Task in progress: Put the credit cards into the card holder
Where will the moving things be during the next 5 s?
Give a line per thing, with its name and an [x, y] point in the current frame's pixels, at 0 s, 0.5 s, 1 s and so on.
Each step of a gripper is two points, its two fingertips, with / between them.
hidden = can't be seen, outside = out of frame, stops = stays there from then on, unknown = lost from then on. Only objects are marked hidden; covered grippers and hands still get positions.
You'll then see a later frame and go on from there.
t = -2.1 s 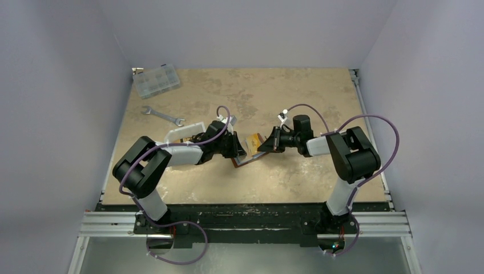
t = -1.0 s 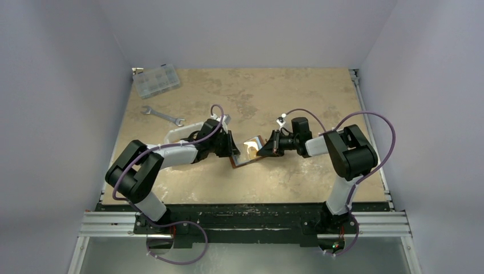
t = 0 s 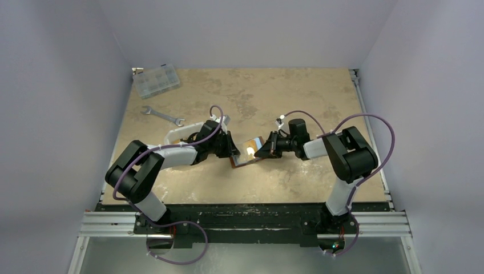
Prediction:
robot's left gripper: [239, 153]/[240, 153] [235, 155]/[239, 154] [233, 157]/[233, 157] [233, 158]/[234, 158] [233, 161]/[236, 161] [235, 165]/[236, 165] [236, 163]/[237, 163] [237, 159]/[240, 159] [209, 134]/[222, 134] [180, 142]/[196, 136] [185, 144]/[192, 142]
robot's right gripper: [255, 155]/[255, 155] [250, 158]/[252, 159] [251, 152]/[257, 152] [253, 151]/[262, 150] [246, 144]/[254, 143] [244, 148]/[251, 148] [243, 151]/[249, 151] [244, 150]/[250, 151] [249, 151]/[260, 151] [248, 149]/[258, 149] [247, 147]/[258, 147]

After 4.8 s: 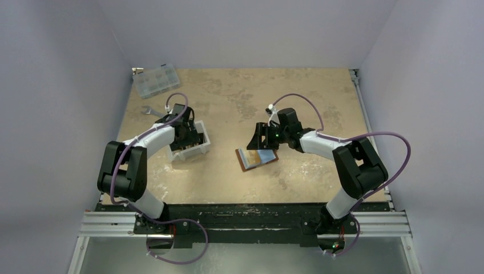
robot's left gripper: [181, 148]/[195, 142] [186, 141]/[187, 140] [183, 139]/[184, 139] [181, 131]/[182, 130] [175, 143]/[196, 137] [181, 145]/[196, 141] [184, 141]/[189, 140] [186, 139]/[187, 139] [182, 145]/[190, 143] [185, 139]/[185, 139] [184, 134]/[184, 134]
robot's right gripper: [247, 147]/[258, 147] [246, 143]/[257, 142] [244, 138]/[255, 138] [241, 134]/[251, 134] [239, 135]/[250, 134] [239, 137]/[250, 136] [240, 137]/[250, 137] [237, 137]/[247, 136] [235, 138]/[246, 137] stops

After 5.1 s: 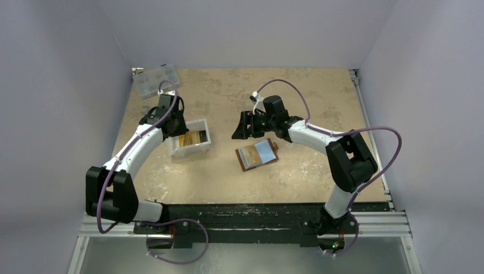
gold credit card: [188, 139] [188, 139] [188, 139] [188, 137] [189, 135] [187, 135] [183, 128] [184, 121] [186, 115] [189, 114] [190, 114]
gold card with black stripe: hidden hidden hidden hidden hidden [185, 135] [182, 128] [183, 121] [185, 115] [187, 113] [188, 114]
robot's left gripper: [183, 131]/[184, 131] [182, 123]/[183, 123] [182, 141]/[199, 137] [189, 137]/[192, 136] [186, 133]/[186, 133] [184, 131]/[185, 131] [178, 125]/[179, 125] [179, 119]/[180, 119] [180, 115]/[180, 114] [182, 112]/[183, 112] [184, 113]/[184, 112]
robot's right gripper: [232, 137]/[243, 136] [231, 136]/[242, 135] [231, 137]/[242, 135] [231, 137]/[242, 135] [231, 136]/[242, 135] [231, 136]/[241, 134] [206, 123]/[217, 121] [194, 127]/[204, 126] [191, 122]/[197, 121] [197, 119]/[201, 122] [198, 122]/[199, 125]

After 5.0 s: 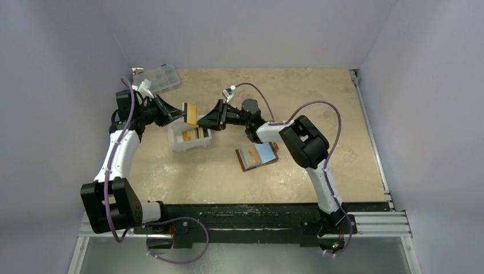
gold credit card: [190, 114] [191, 115] [193, 114] [205, 119] [217, 122] [242, 137] [260, 151] [257, 146] [255, 144] [255, 148] [255, 152]
gold card with black stripe: [188, 114] [190, 114] [190, 114] [188, 117] [186, 121] [189, 129] hidden hidden hidden hidden hidden
robot's left gripper: [184, 113]/[184, 112] [185, 114]/[185, 114] [185, 114]/[185, 113] [184, 116]/[185, 115] [182, 120]/[183, 120] [183, 128]/[189, 125] [236, 130]/[242, 129] [245, 136]/[251, 134] [251, 142]/[253, 141] [253, 140]/[253, 140] [254, 151]/[255, 151]
robot's right gripper: [198, 122]/[199, 125] [198, 124]/[198, 126] [198, 123]/[198, 123] [205, 122]/[205, 122] [221, 128]/[221, 128] [251, 128]/[251, 128] [267, 157]/[267, 157] [262, 155]/[262, 155] [260, 151]/[260, 151] [262, 137]/[266, 140] [271, 148]/[271, 148]

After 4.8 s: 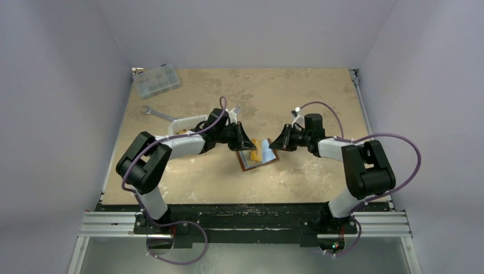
robot's left gripper: [255, 147]/[255, 147] [252, 153]/[253, 153] [251, 154]/[252, 153] [251, 154]/[252, 154] [250, 155]/[251, 155] [250, 156]/[251, 156] [251, 155]/[252, 155] [251, 153]/[252, 153] [251, 152]/[251, 151] [252, 152]/[252, 151] [252, 153]/[256, 149]

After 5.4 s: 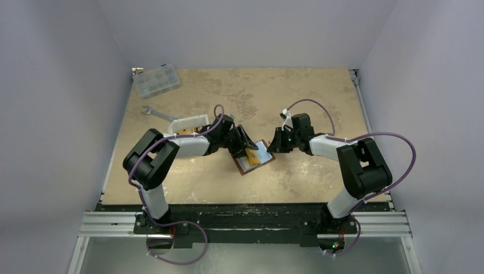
brown card holder: [253, 157] [249, 159] [246, 163] stops
gold credit card: [252, 156] [249, 158] [246, 162] [246, 162] [244, 163] [242, 164] stops
robot's left gripper: [250, 154]/[257, 148] [247, 157]/[256, 150] [243, 161]/[253, 156] [243, 161]/[252, 157] [242, 162]/[254, 157] [240, 162]/[254, 157] [238, 161]/[249, 157] [237, 163]/[246, 159] [237, 165]/[238, 164] stops
robot's right gripper: [267, 150]/[269, 150] [266, 151]/[268, 151] [261, 152]/[266, 151] [255, 149]/[262, 148] [266, 153]/[266, 153] [267, 156]/[267, 156] stops

